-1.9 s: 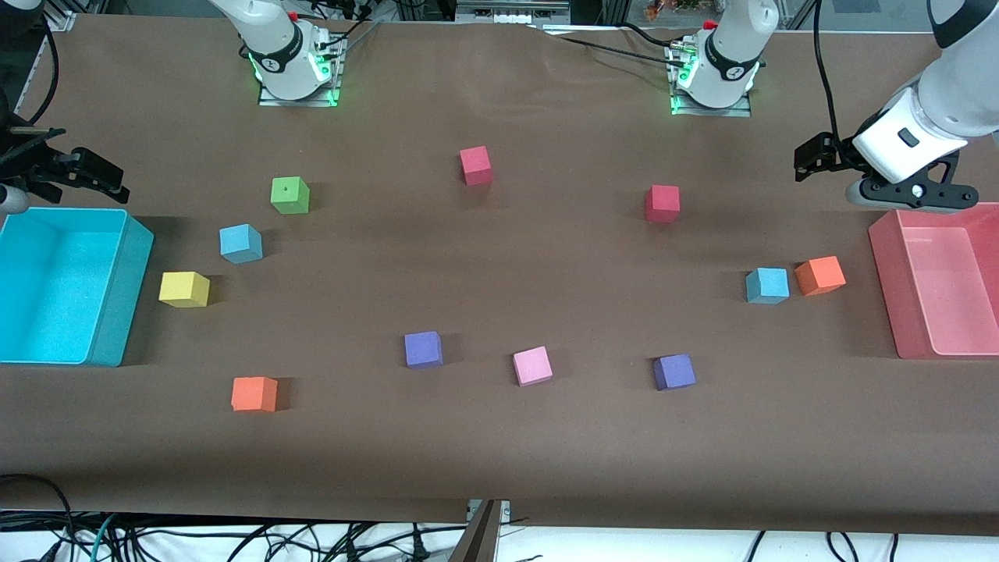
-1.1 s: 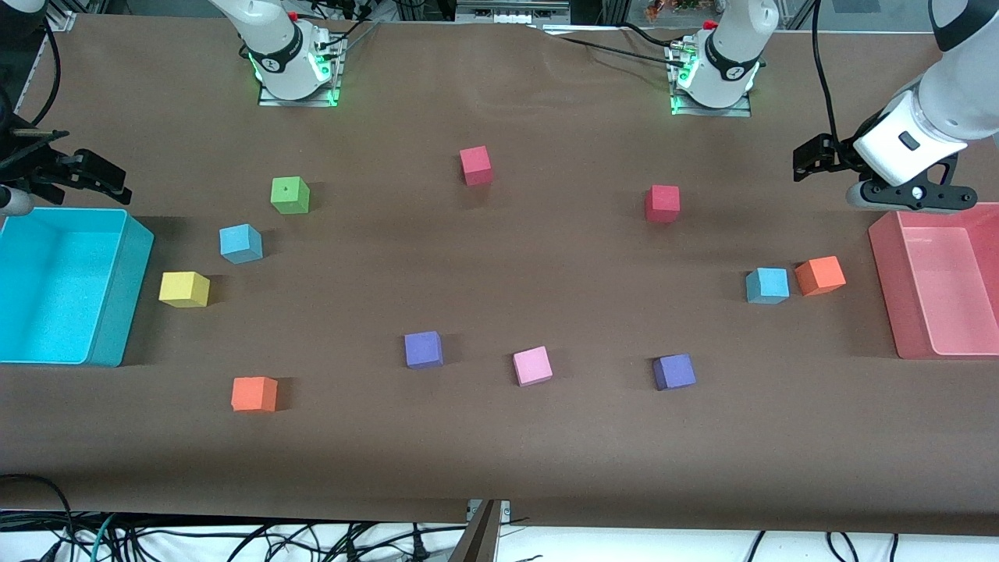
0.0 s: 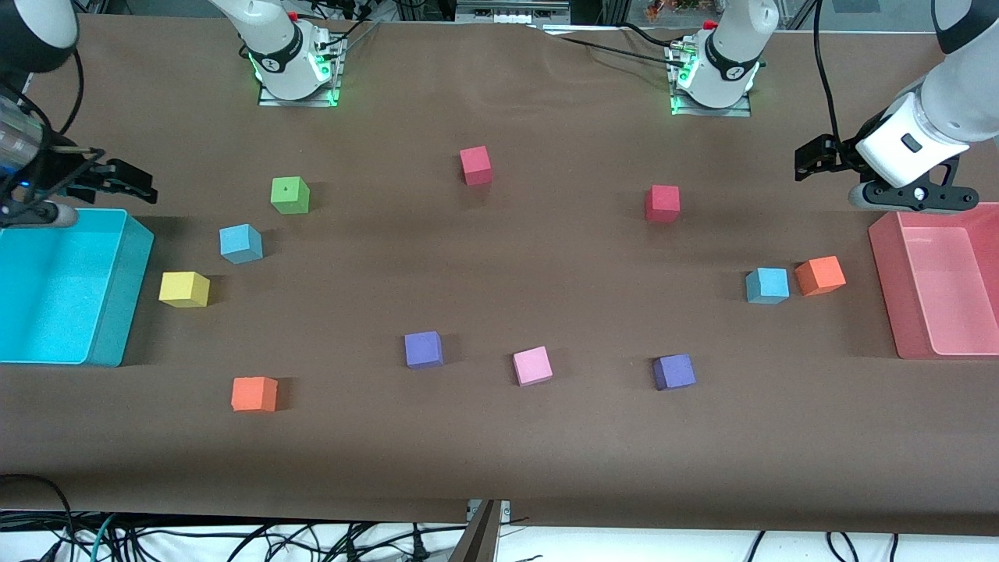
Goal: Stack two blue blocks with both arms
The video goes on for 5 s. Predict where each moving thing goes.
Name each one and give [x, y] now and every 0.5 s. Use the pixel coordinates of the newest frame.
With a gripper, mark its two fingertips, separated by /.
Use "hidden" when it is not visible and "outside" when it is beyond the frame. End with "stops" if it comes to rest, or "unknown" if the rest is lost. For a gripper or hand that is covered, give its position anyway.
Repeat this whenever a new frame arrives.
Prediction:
light blue block: [240, 244] [240, 244] [240, 244] [240, 244] [240, 244] [240, 244] [234, 247] [246, 246] [344, 253] [444, 273] [475, 282]
robot's left gripper: [799, 175]/[859, 179] [803, 173]/[864, 178] [811, 173]/[872, 177] [809, 171]/[870, 175] [809, 169]/[870, 174] [812, 169]/[873, 173] [812, 169]/[873, 173] [812, 169]/[873, 173] [814, 169]/[875, 173] [821, 174]/[882, 177] [788, 220]/[843, 222]
robot's right gripper: [94, 198]/[151, 198] [143, 197]/[191, 195] [187, 227]/[229, 224] [201, 240]/[241, 237] [211, 243]/[250, 238] [222, 248]/[249, 244] [220, 255]/[246, 250] [206, 245]/[235, 240] [332, 243]/[360, 244] [453, 269]/[478, 272] [476, 284]/[500, 286]

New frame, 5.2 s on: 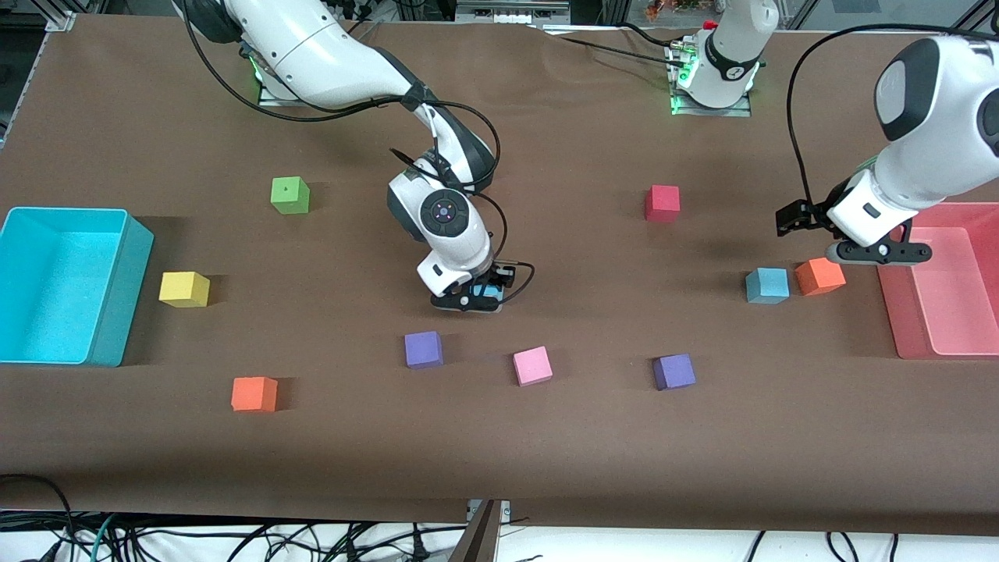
light blue block: [766, 286] [766, 286] [766, 286] [766, 286] [763, 289] [689, 283] [581, 271] hidden [498, 283] hidden hidden
robot's left gripper: [781, 231]/[832, 233] [769, 275]/[816, 279] [753, 296]/[796, 300] [749, 288]/[789, 294] [755, 286]/[781, 290] [673, 278]/[702, 281] [562, 257]/[592, 256] [520, 269]/[548, 267] [504, 288]/[532, 285] [495, 294]/[522, 291] [485, 284]/[512, 282]
robot's right gripper: [474, 287]/[498, 289] [478, 285]/[505, 287] [470, 286]/[511, 288] [459, 292]/[504, 291] [425, 251]/[472, 238] [421, 250]/[459, 227] [441, 259]/[473, 232] [449, 267]/[476, 238] [461, 281]/[484, 249] [470, 291]/[490, 257] [470, 290]/[491, 256]

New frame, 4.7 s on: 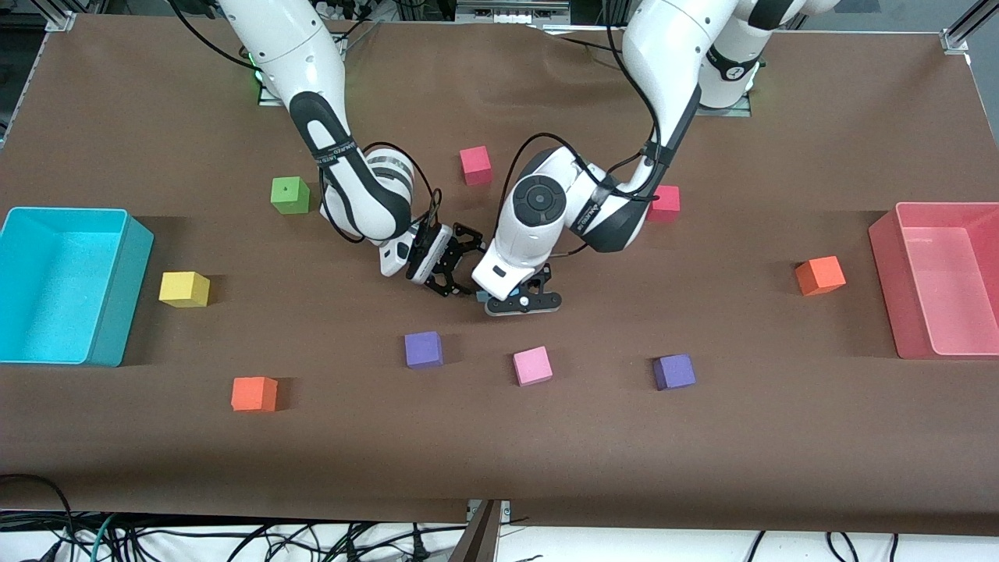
robot's left gripper: [491, 291]/[518, 289] [481, 281]/[508, 279] [479, 278]/[506, 276] [472, 277]/[513, 274] [477, 278]/[521, 274] [534, 275]/[581, 264] [660, 234]/[713, 226] [770, 203]/[829, 206] [792, 199]/[853, 204] stops
robot's right gripper: [470, 291]/[491, 257] [470, 291]/[491, 257] [470, 291]/[490, 257] [469, 292]/[490, 258] [463, 287]/[484, 253] [444, 265]/[467, 233] [438, 249]/[458, 220] [398, 244]/[420, 218] [330, 248]/[365, 227] [179, 245]/[231, 233] [89, 191]/[150, 192]

